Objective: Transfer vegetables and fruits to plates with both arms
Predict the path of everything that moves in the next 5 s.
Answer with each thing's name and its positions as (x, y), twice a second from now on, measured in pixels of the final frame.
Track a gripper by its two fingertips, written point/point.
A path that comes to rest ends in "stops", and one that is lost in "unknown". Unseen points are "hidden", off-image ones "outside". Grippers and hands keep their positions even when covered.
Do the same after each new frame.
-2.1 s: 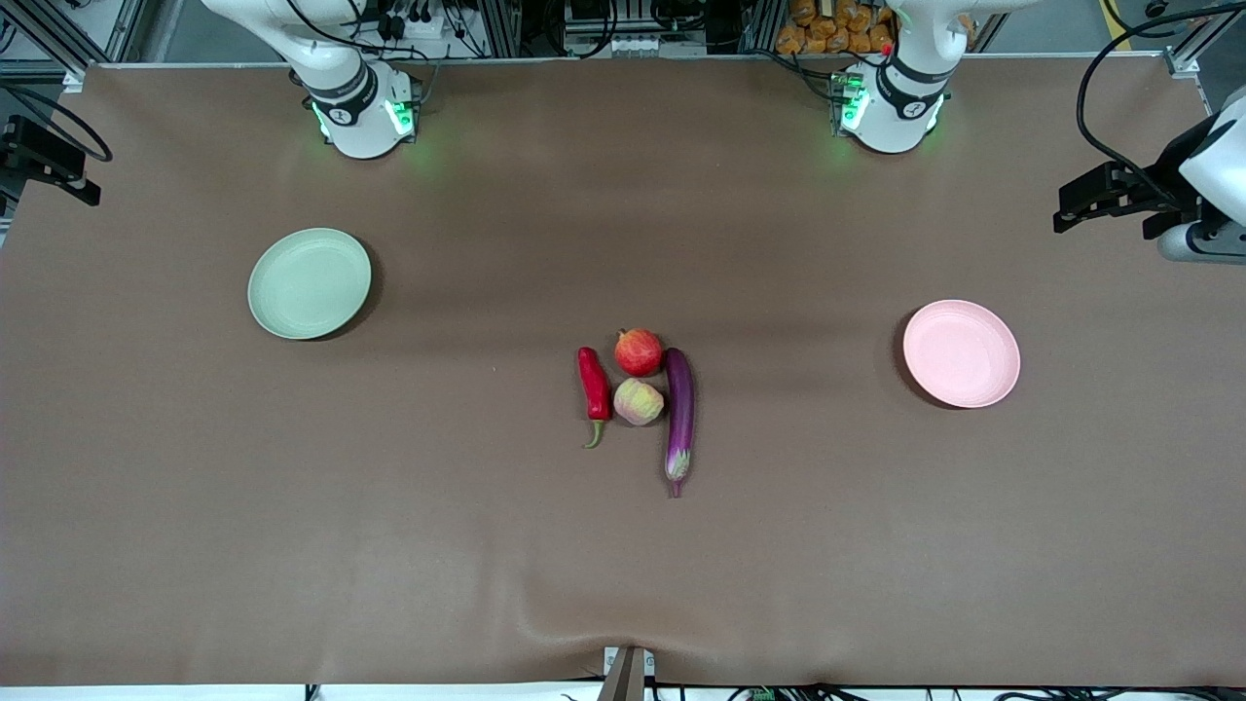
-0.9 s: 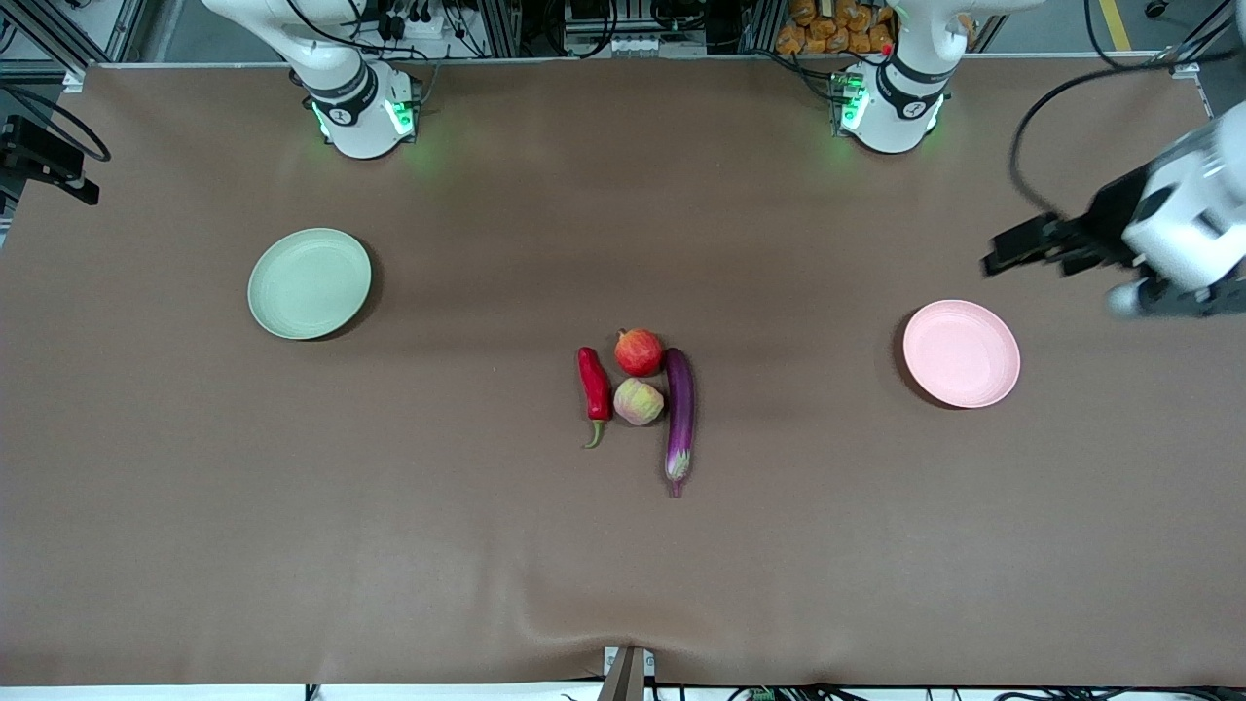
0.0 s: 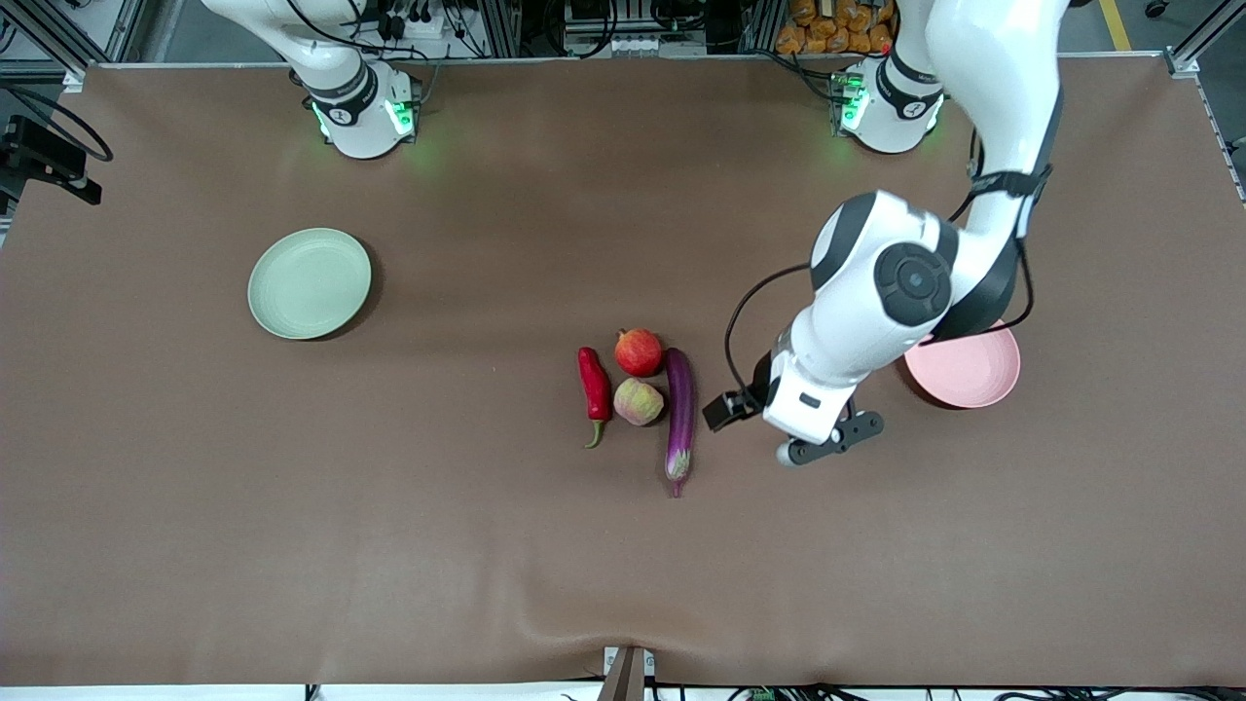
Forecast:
purple eggplant: (679, 415) (679, 415) (679, 415) (679, 415) (679, 419) (686, 435) (727, 443) (802, 446) (923, 414) (980, 370) (968, 347)
robot's left gripper: (714, 427)/(769, 406) (684, 467)/(734, 449) (665, 463)/(711, 441) (663, 457)/(707, 435) (668, 452)/(693, 440) (690, 466)/(707, 456) (717, 474)/(734, 465) (800, 481)/(819, 471) (942, 448)/(957, 434) (1005, 393)/(1016, 377) (981, 373)/(991, 359)
robot's right gripper: (9, 206)/(97, 197) (8, 206)/(96, 196) (11, 206)/(99, 196) (10, 205)/(98, 195) (14, 203)/(101, 193) (49, 223)/(129, 210) (153, 285)/(219, 268) (342, 335)/(403, 319) (522, 388)/(574, 394) (584, 395)/(633, 406) (590, 361)/(641, 366)

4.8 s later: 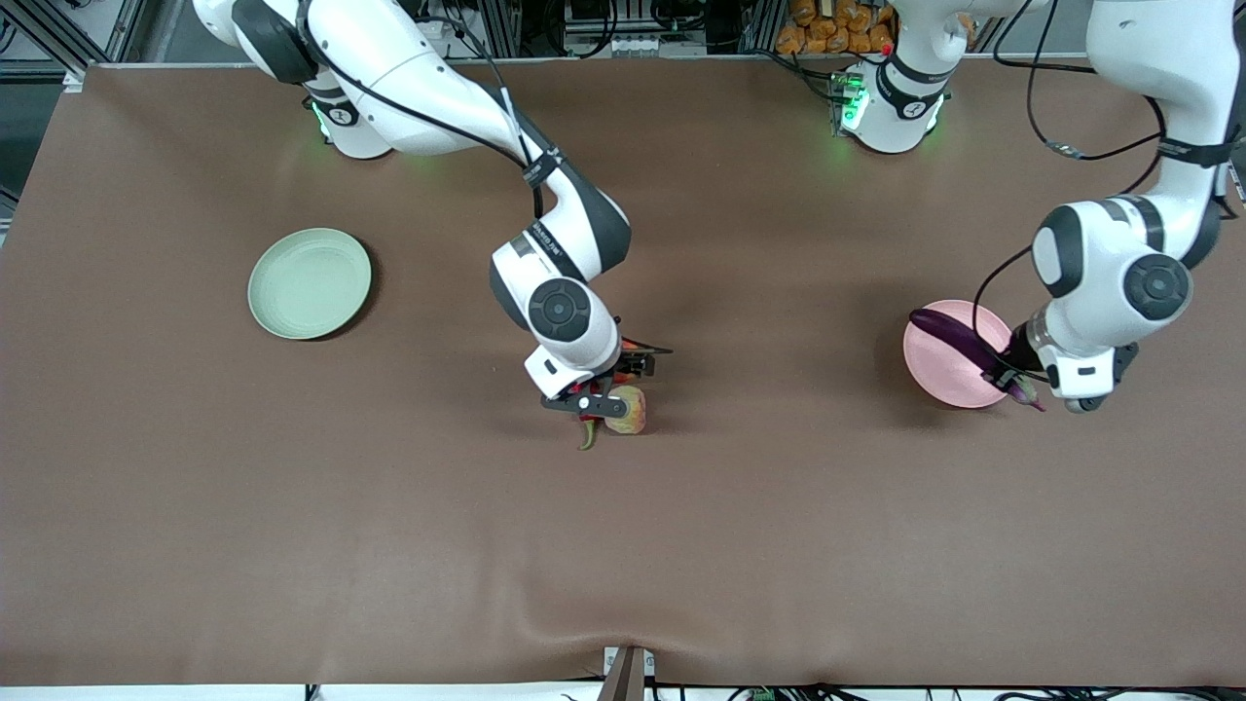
purple eggplant: (972, 350) (961, 339) (962, 328) stops
red pomegranate: (617, 360) (617, 360) (614, 355) (543, 334) (397, 299) (320, 281) (304, 277) (291, 274) stops
robot's left gripper: (989, 378)/(999, 363) (970, 360)/(979, 346) (967, 362)/(988, 335) (974, 363)/(1003, 324) (986, 370)/(1024, 330) (866, 393)/(908, 350) (690, 416)/(733, 378) (569, 426)/(616, 403) (532, 387)/(580, 371) (539, 386)/(583, 372) (562, 402)/(582, 395)
robot's right gripper: (584, 366)/(636, 372) (598, 348)/(649, 351) (600, 349)/(641, 351) (555, 310)/(600, 313) (356, 286)/(401, 276) (270, 269)/(309, 254) (254, 268)/(287, 254) (258, 273)/(297, 258) (243, 289)/(284, 270) (242, 309)/(291, 292) (330, 328)/(384, 321)

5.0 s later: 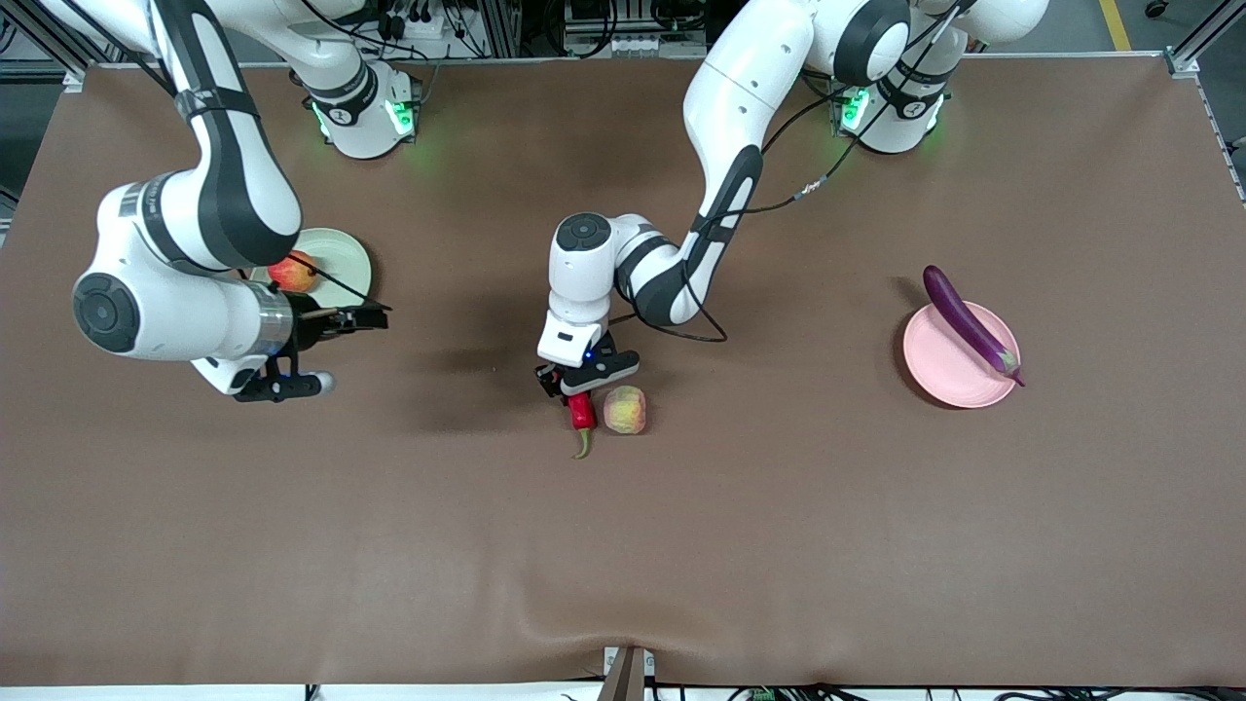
red chili pepper: (578, 401) (573, 413) (699, 454) (868, 439) (935, 392) (952, 363) stops
yellow-pink peach: (625, 409) (625, 409) (625, 409) (625, 409) (625, 409) (623, 410) (576, 410) (450, 365) (374, 319) (328, 294) (337, 292)
robot's left gripper: (562, 402)/(582, 395) (551, 409)/(570, 400) (686, 472)/(698, 452) (874, 452)/(879, 428) (937, 404)/(946, 383) (952, 372)/(962, 353) (958, 380)/(968, 361) (946, 380)/(961, 355) (945, 393)/(971, 348) (968, 382)/(1010, 339) (1015, 340)/(1073, 304)
robot's right gripper: (329, 328)/(382, 321) (329, 331)/(385, 328) (365, 340)/(420, 338) (543, 378)/(587, 397) (589, 398)/(626, 425) (609, 393)/(646, 417) (572, 397)/(607, 419) (427, 343)/(472, 351) (336, 279)/(379, 275) (303, 290)/(342, 284) (310, 284)/(349, 279)

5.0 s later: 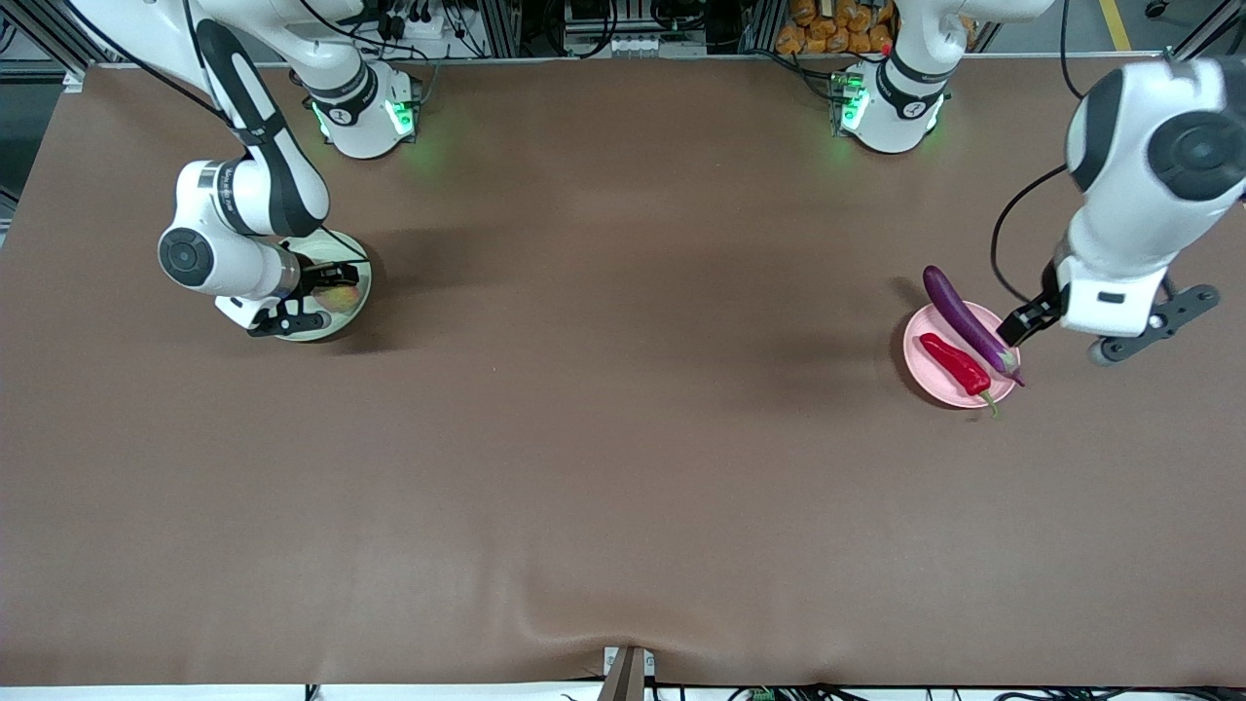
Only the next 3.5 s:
robot's left gripper: (1014, 341)/(1072, 305) (1045, 309)/(1116, 280) (1046, 252)/(1131, 244) (1042, 203)/(1131, 206) (1069, 200)/(1157, 203) (1079, 208)/(1166, 208) stops
robot's right gripper: (310, 285)/(349, 279) (266, 317)/(320, 307) (165, 360)/(234, 344) (71, 297)/(152, 280) (112, 251)/(186, 238) (62, 266)/(145, 253) (60, 254)/(141, 241) (42, 249)/(125, 239)

